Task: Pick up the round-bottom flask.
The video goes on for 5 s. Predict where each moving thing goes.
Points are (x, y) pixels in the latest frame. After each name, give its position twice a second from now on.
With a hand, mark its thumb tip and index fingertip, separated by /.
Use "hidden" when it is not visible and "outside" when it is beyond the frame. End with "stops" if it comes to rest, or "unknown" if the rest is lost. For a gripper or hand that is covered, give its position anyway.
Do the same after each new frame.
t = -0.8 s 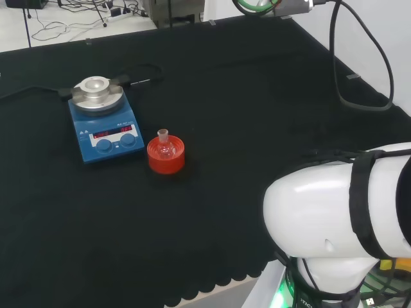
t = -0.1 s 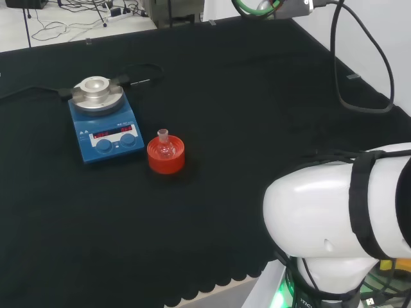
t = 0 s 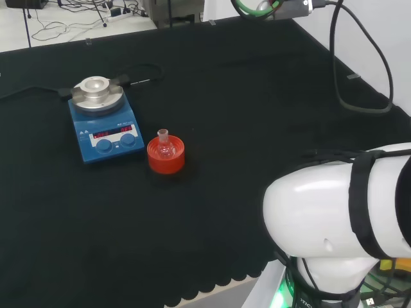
five-fingered robot hand: outside outside (211, 20)/(222, 3) (208, 55)/(214, 37) (205, 89)/(206, 71) (194, 98)/(197, 78) (185, 106)/(187, 88) (185, 119)/(188, 101) (174, 133)/(176, 116) (169, 136)/(170, 118) (164, 139)/(164, 121)

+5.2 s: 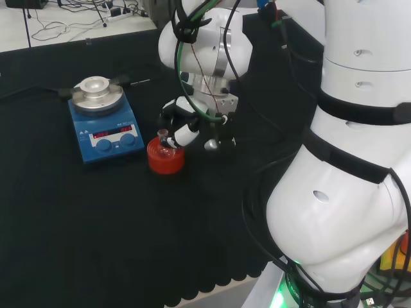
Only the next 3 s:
round-bottom glass flask: (165, 146) (165, 146) (165, 146) (166, 146) (166, 146) (164, 139) (163, 133)
five-fingered robot hand: (162, 141)/(161, 123) (160, 140)/(158, 122) (161, 143)/(159, 128) (160, 142)/(160, 130) (160, 142)/(160, 130) (159, 137)/(158, 124) (158, 132)/(157, 119)

